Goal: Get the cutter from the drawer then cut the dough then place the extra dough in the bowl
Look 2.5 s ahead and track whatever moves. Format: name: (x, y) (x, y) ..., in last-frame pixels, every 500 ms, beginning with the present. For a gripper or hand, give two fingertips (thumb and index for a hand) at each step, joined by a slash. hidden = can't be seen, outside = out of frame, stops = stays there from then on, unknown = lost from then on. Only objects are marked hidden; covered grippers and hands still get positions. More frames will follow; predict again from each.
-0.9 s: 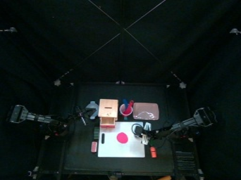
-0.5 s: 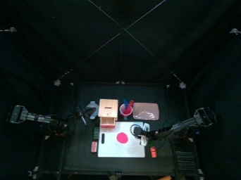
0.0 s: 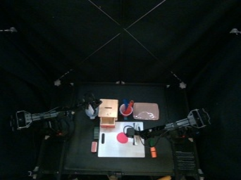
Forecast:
small wooden drawer with red front: (108, 122) (108, 122) (108, 122) (108, 122) (108, 120) (108, 116)
human hand: outside (78, 179)/(84, 175) (79, 179)/(86, 174) (81, 179)/(88, 173) stops
robot's left gripper: (98, 101)/(101, 105) (106, 96)/(108, 99) (111, 93)/(112, 95) (111, 94)/(112, 96) stops
robot's right gripper: (128, 136)/(128, 132) (118, 137)/(118, 136) (111, 137)/(111, 136) (106, 132)/(106, 131) (106, 128)/(106, 127) (107, 121)/(107, 121)

